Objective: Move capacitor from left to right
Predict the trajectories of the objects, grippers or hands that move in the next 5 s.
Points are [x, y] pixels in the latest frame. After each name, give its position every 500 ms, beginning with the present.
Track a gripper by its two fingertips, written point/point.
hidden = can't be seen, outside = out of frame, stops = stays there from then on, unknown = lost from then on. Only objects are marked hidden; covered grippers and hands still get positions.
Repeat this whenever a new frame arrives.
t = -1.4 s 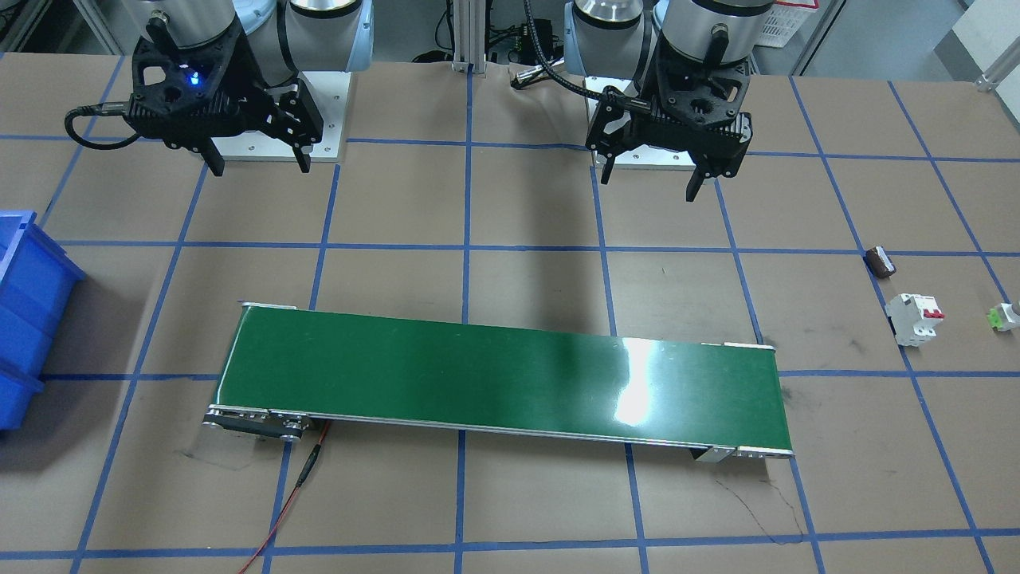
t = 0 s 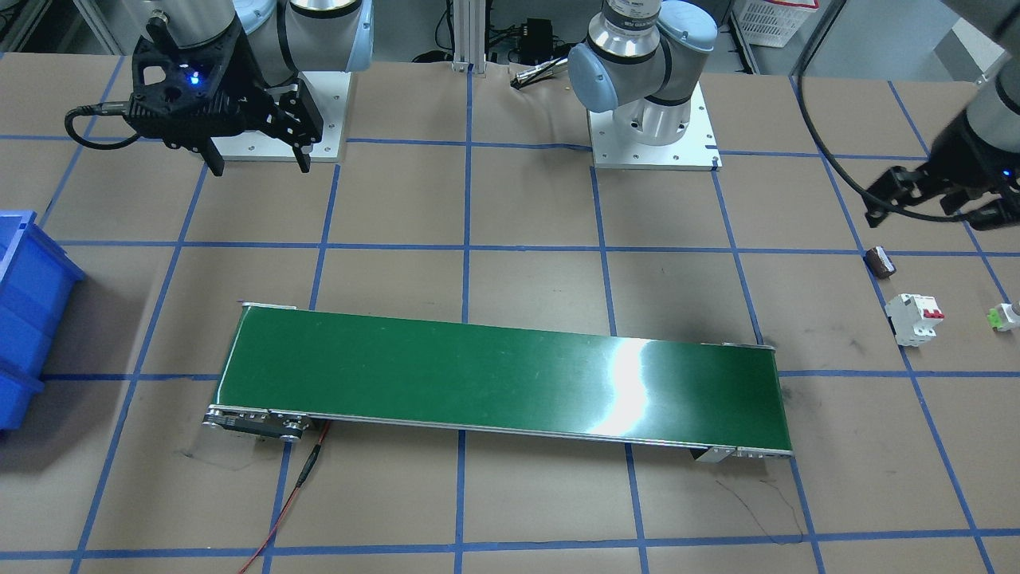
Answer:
robot's left gripper: [937, 214]/[869, 225] [975, 259]/[915, 267] [956, 282]/[904, 286] [925, 274]/[880, 276] [903, 274]/[861, 275] [893, 281]/[852, 282] [897, 269]/[858, 271] [892, 266]/[864, 267] [887, 266]/[872, 266] [898, 261]/[881, 261] [877, 277]/[859, 276]

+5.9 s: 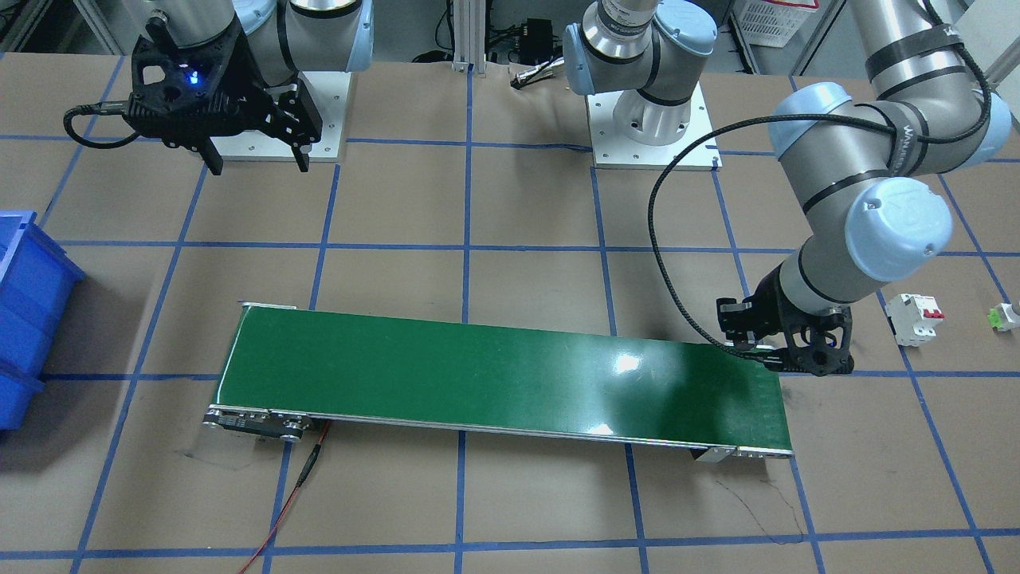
dark cylindrical capacitor: hidden hidden hidden hidden hidden hidden [692, 386] [661, 382] [631, 380] [605, 378] [580, 376]
robot's left gripper: [752, 334]/[731, 333] [730, 361]/[709, 361] [736, 383]/[714, 381] [738, 397]/[716, 395] [735, 395]/[713, 393] [728, 391]/[707, 389] [723, 387]/[697, 386] [712, 357]/[655, 357] [713, 242]/[640, 242] [725, 179]/[643, 177] [725, 163]/[642, 161]
robot's right gripper: [304, 170]/[225, 172] [304, 170]/[225, 172] [304, 169]/[224, 172] [303, 170]/[223, 172] [302, 171]/[223, 173] [302, 171]/[222, 173] [302, 172]/[222, 174] [304, 177]/[225, 180] [309, 243]/[231, 246] [323, 290]/[252, 291] [340, 314]/[274, 315]

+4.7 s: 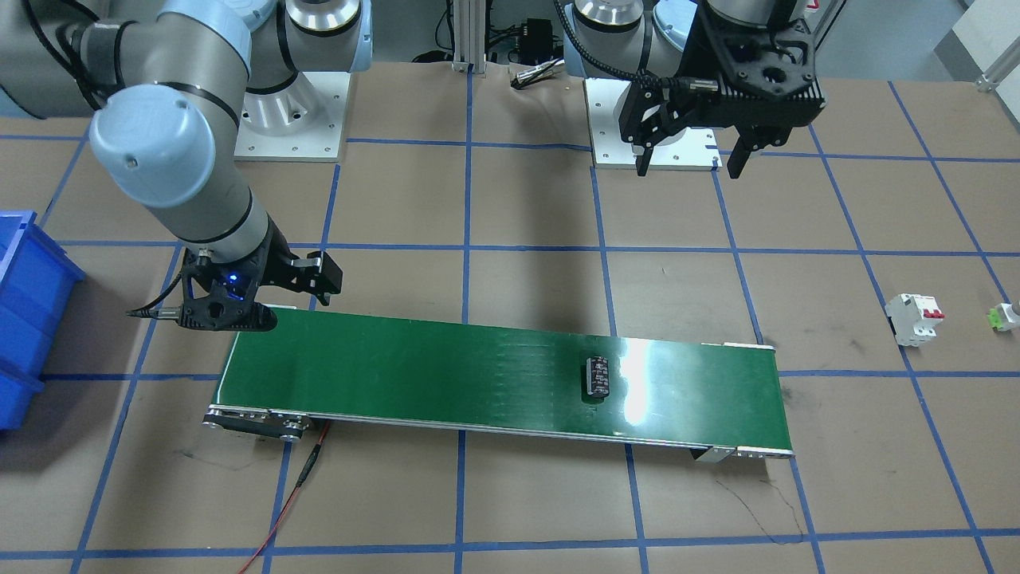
dark cylindrical capacitor: [596, 378] [573, 375] [549, 373] [520, 370] [491, 367] [462, 365] [432, 363] [403, 361] [373, 360] [343, 359] [260, 352]
robot's left gripper: [727, 177]/[644, 175] [723, 161]/[641, 158] [695, 159]/[615, 150] stops
robot's right gripper: [325, 298]/[256, 297] [350, 318]/[286, 323] [343, 326]/[284, 338] [334, 338]/[276, 349] [334, 345]/[278, 350] [335, 349]/[278, 354] [351, 351]/[295, 353] [383, 346]/[327, 347] [385, 344]/[331, 344] [366, 348]/[322, 348] [302, 353]/[278, 353]

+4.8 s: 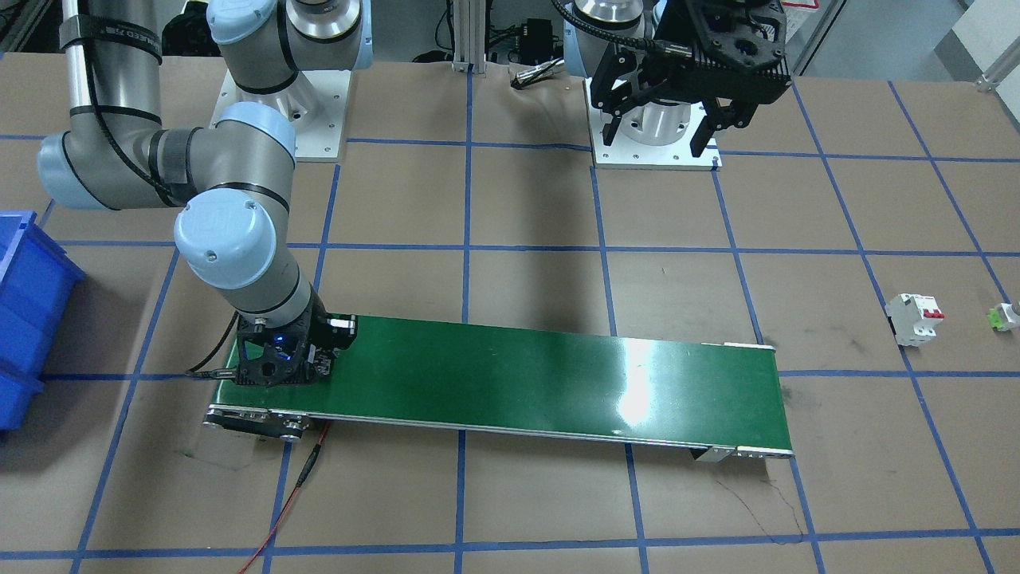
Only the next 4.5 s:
dark cylindrical capacitor: [322, 360] [179, 341] [76, 327] hidden hidden hidden hidden hidden hidden hidden
robot's right gripper: [336, 351]/[313, 352] [226, 340]/[200, 341] [39, 302]/[9, 310] outside outside outside [155, 173]/[68, 193] [308, 137]/[225, 146] [338, 133]/[257, 142] [338, 132]/[257, 141]

